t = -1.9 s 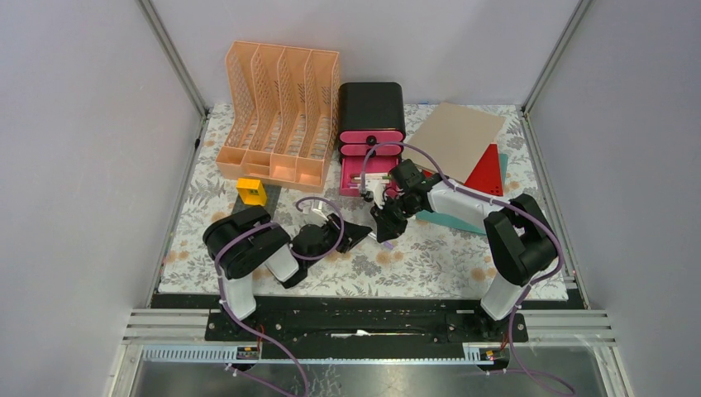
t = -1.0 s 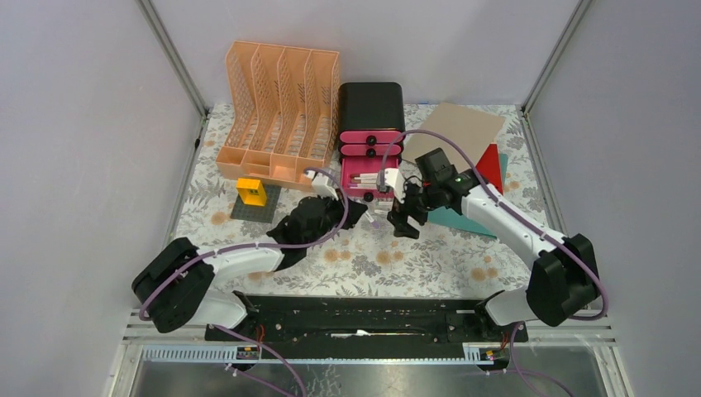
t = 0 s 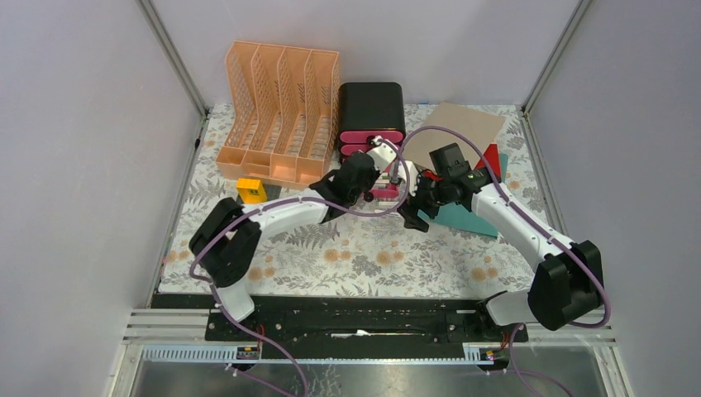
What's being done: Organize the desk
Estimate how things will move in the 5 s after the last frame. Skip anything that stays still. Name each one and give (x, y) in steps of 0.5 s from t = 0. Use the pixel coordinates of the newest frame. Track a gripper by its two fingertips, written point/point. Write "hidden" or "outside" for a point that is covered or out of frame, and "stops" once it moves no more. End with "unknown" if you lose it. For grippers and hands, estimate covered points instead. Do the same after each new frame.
white marker: (388, 213) (388, 213) (388, 213) (388, 213) (388, 213) (388, 212) (387, 212) (386, 214) (377, 221) (372, 224) (374, 229)
robot's left gripper: (366, 168)/(367, 168) (360, 155)/(376, 169) (346, 152)/(373, 169) (316, 184)/(342, 188) (312, 205)/(334, 204) (315, 216)/(333, 215) (323, 219)/(337, 218) (330, 228)/(338, 224) (343, 237)/(350, 230) (351, 239)/(358, 230) (360, 234)/(367, 226)
robot's right gripper: (405, 226)/(412, 200) (409, 227)/(418, 202) (409, 226)/(418, 201) (407, 227)/(416, 203) (405, 229)/(414, 212) (403, 220)/(408, 210) (402, 223)/(405, 216) (399, 221)/(401, 218) (390, 228)/(391, 225) (383, 231)/(384, 228) (382, 235)/(383, 232)

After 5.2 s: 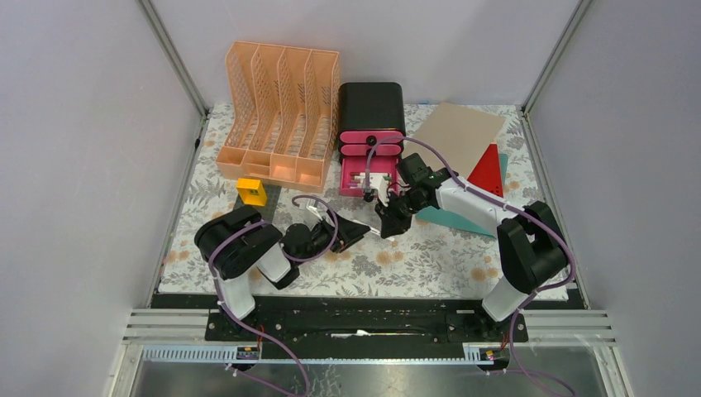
white marker: (378, 232) (380, 235) (376, 230) (365, 209) hidden hidden hidden (344, 182) stops
robot's left gripper: (364, 234)/(370, 226) (372, 228)/(373, 227) (368, 227)/(369, 227) (355, 194)/(358, 194) (356, 166)/(359, 168) (356, 149)/(370, 159) (331, 144)/(360, 154) (319, 185)/(334, 185) (328, 196)/(344, 196) (337, 191)/(346, 191) (342, 189)/(344, 189)
robot's right gripper: (382, 236)/(382, 234) (382, 238)/(383, 235) (383, 241)/(387, 222) (396, 224)/(403, 199) (404, 217)/(413, 193) stops

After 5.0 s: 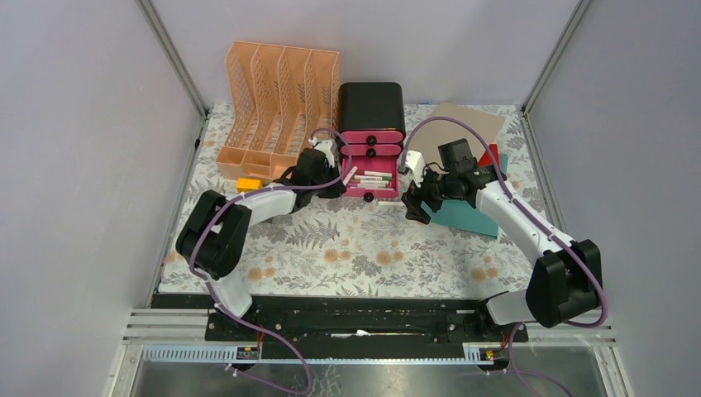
white marker: (347, 178) (369, 162) (368, 169) stops
white marker: (390, 204) (390, 204) (390, 204) (390, 204) (390, 205) (389, 206) (387, 202) (383, 192) (375, 180) stops
robot's left gripper: (343, 189)/(345, 189) (360, 165)/(363, 167) (344, 155)/(359, 162) (301, 174)/(328, 177) (298, 195)/(323, 197) (298, 202)/(322, 202) (300, 206)/(323, 206) (304, 210)/(326, 210) stops
robot's right gripper: (406, 217)/(416, 194) (406, 217)/(416, 194) (407, 219)/(416, 195) (410, 224)/(412, 196) (406, 215)/(409, 192) (405, 213)/(406, 203) (406, 214)/(406, 214) (409, 214)/(409, 214) (390, 171)/(390, 171) (383, 179)/(385, 162) (374, 188)/(376, 174)

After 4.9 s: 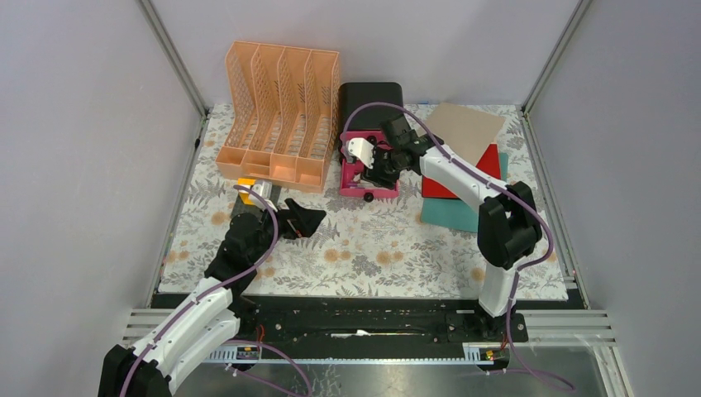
pink drawer with black knob: (369, 178) (369, 176) (369, 170) (369, 158) stops
robot's right gripper: (375, 186)/(378, 170) (375, 195)/(375, 193) (380, 204)/(380, 204) (377, 175)/(377, 175) (377, 165)/(377, 165) (374, 171)/(377, 164) (380, 198)/(382, 189) (433, 181)/(448, 167) (478, 145)/(500, 150) (486, 128)/(503, 137) (485, 125)/(498, 137)

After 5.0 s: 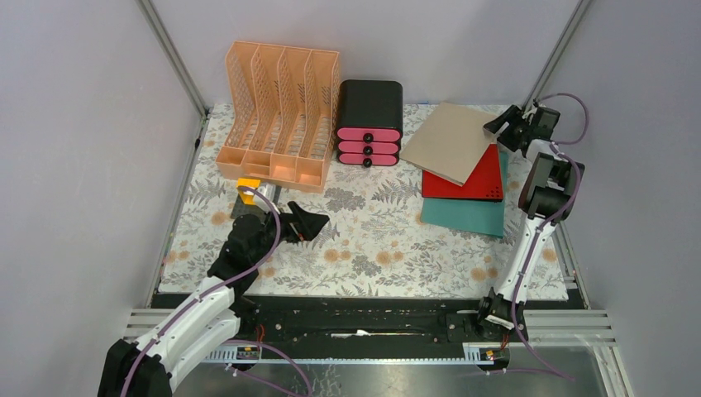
tan folder: (452, 143) (449, 143) (448, 143) (446, 145) (453, 145) (466, 150) (461, 164) (459, 166) (448, 167) (444, 163) (406, 174)
robot's left gripper: (308, 216)/(328, 216) (309, 214)/(329, 213) (310, 215)/(329, 213) (314, 215)/(331, 213) (330, 217)/(347, 221) (377, 205)/(400, 218) (451, 197)/(479, 219) (445, 194)/(471, 212) (432, 201)/(432, 201) (405, 205)/(405, 205) (365, 206)/(365, 207)
robot's right gripper: (484, 126)/(497, 138) (483, 126)/(488, 133) (483, 116)/(490, 125) (483, 123)/(483, 123) (494, 111)/(494, 111) (510, 115)/(510, 115) (506, 131)/(506, 131) (499, 137)/(499, 137) (482, 139)/(486, 145) (454, 150)/(468, 148) (449, 178)/(458, 158)

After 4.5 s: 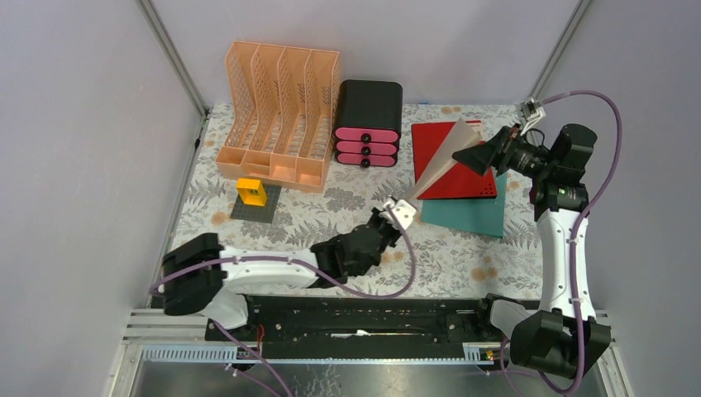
tan folder: (445, 162) (402, 175) (381, 167) (383, 162) (383, 160) (382, 159) (380, 164) (379, 172) (376, 177) (342, 159) (288, 125)
robot's left gripper: (402, 206)/(402, 206) (362, 210)/(362, 210) (342, 206)/(343, 206) (345, 205)/(346, 206) (346, 205)/(346, 205) (343, 202)/(343, 202) (335, 179)/(338, 196) (347, 151)/(350, 164) (349, 160)/(350, 161) (323, 155)/(324, 156) (271, 126)/(274, 126)
robot's right gripper: (453, 154)/(466, 149) (447, 178)/(458, 157) (440, 193)/(449, 174) (429, 190)/(433, 173) (414, 190)/(412, 170) (412, 184)/(412, 184) (412, 193)/(412, 193) (410, 196)/(410, 196) (410, 199)/(409, 198) (409, 203)/(412, 181) (410, 201)/(420, 180)

